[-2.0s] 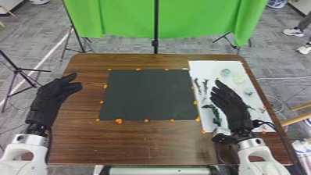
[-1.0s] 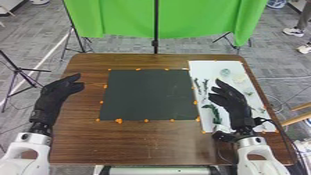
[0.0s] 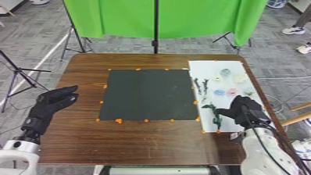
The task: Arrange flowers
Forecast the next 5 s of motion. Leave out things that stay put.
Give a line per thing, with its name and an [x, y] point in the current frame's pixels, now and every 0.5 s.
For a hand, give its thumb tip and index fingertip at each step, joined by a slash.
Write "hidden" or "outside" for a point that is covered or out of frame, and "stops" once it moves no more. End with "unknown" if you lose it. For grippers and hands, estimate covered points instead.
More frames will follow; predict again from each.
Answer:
curved green leafy stem: [214, 115] [215, 115] [215, 115] [215, 116] [223, 99] [181, 87] [156, 90] [137, 97] [119, 104] stops
left robot hand: [77, 98]/[77, 87] [77, 98]/[77, 88] [78, 99]/[78, 88] [78, 99]/[78, 89] [76, 99]/[76, 89] [54, 100]/[52, 89] [56, 101]/[53, 91] [64, 102]/[62, 92] [73, 104]/[71, 94] [75, 104]/[73, 94] [77, 104]/[75, 94]
right robot hand: [216, 111]/[231, 106] [214, 113]/[226, 108] [213, 115]/[221, 109] [212, 116]/[216, 111] [218, 97]/[221, 92] [178, 86]/[180, 80] [153, 89]/[155, 83] [136, 96]/[138, 90] [118, 102]/[120, 96] [120, 101]/[121, 96] [121, 101]/[123, 94]

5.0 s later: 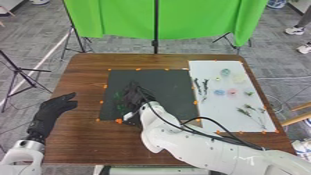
light green branching sprig: [254, 114] [254, 114] [254, 114] [254, 114] [254, 114] [254, 114] [254, 115] [244, 103] [219, 96] [188, 98] [156, 99]
left robot hand: [77, 104]/[75, 94] [77, 104]/[76, 94] [77, 105]/[75, 94] [74, 106]/[73, 96] [72, 107]/[71, 97] [70, 108]/[69, 98] stops
right robot hand: [121, 101]/[123, 94] [121, 99]/[124, 93] [122, 96]/[126, 89] [170, 95]/[178, 91] [218, 93]/[231, 92] [248, 98]/[261, 96] [251, 111]/[258, 106] [243, 104]/[248, 99] [219, 97]/[224, 93] [188, 99]/[192, 94] [158, 101]/[161, 96]

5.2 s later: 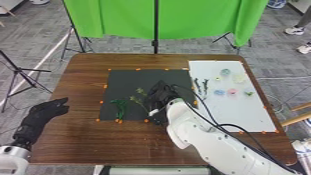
light green branching sprig: [143, 100] [146, 97] [145, 100] [147, 96] [152, 90] [149, 96] [147, 97] [142, 102] [137, 109] stops
right robot hand: [145, 102]/[148, 97] [147, 102]/[149, 97] [148, 103]/[149, 98] [149, 96]/[152, 91] [147, 93]/[152, 87] [143, 97]/[149, 91] [139, 97]/[147, 92] [137, 97]/[147, 94] [138, 95]/[148, 96] [136, 99]/[146, 106] [125, 118]/[136, 125]

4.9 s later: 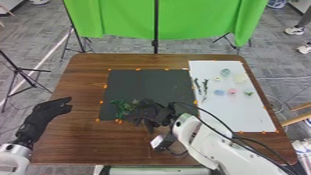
light green branching sprig: [137, 109] [137, 109] [137, 109] [137, 109] [138, 108] hidden hidden hidden [143, 107] stops
right robot hand: [124, 117]/[136, 124] [127, 119]/[138, 127] [131, 117]/[139, 124] [135, 115]/[142, 122] [129, 112]/[135, 119] [119, 112]/[124, 117] [120, 114]/[125, 118] [121, 114]/[126, 117] [122, 112]/[128, 115] [124, 101]/[132, 104] [167, 61]/[184, 67]

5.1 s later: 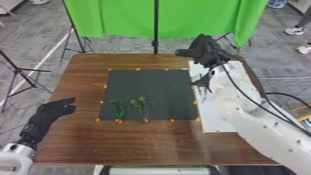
dark green forked stem: [202, 88] [202, 88] [202, 88] [202, 88] [202, 88] hidden hidden [187, 86] [173, 96] [168, 103] [168, 105]
right robot hand: [176, 52]/[194, 60] [182, 67]/[197, 71] [189, 82]/[201, 83] [193, 85]/[205, 85] [196, 88]/[203, 86] [195, 92]/[198, 88] [192, 87]/[195, 83] [182, 83]/[186, 79] [170, 93]/[174, 89] [165, 100]/[170, 95] [164, 103]/[169, 98]

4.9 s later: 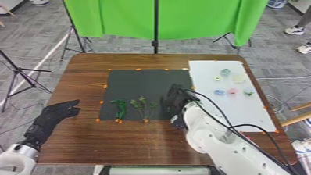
light blue flower head: [220, 92] [220, 92] [220, 92] [220, 92] [220, 92] [220, 92] [220, 92] hidden hidden [138, 70] [115, 83]
left robot hand: [79, 111]/[79, 101] [79, 111]/[79, 101] [79, 111]/[79, 101] [79, 111]/[80, 102] [79, 111]/[80, 102] [79, 111]/[80, 102] [79, 111]/[80, 102] [79, 112]/[79, 102] [71, 108]/[70, 98] [68, 104]/[64, 95] [71, 104]/[67, 95]
right robot hand: [164, 103]/[169, 98] [163, 104]/[169, 98] [166, 98]/[175, 96] [170, 93]/[180, 95] [188, 91]/[198, 92] [207, 89]/[217, 90] [213, 91]/[221, 91] [215, 94]/[220, 92] [188, 75]/[192, 71] [137, 72]/[138, 66] [114, 85]/[114, 79]

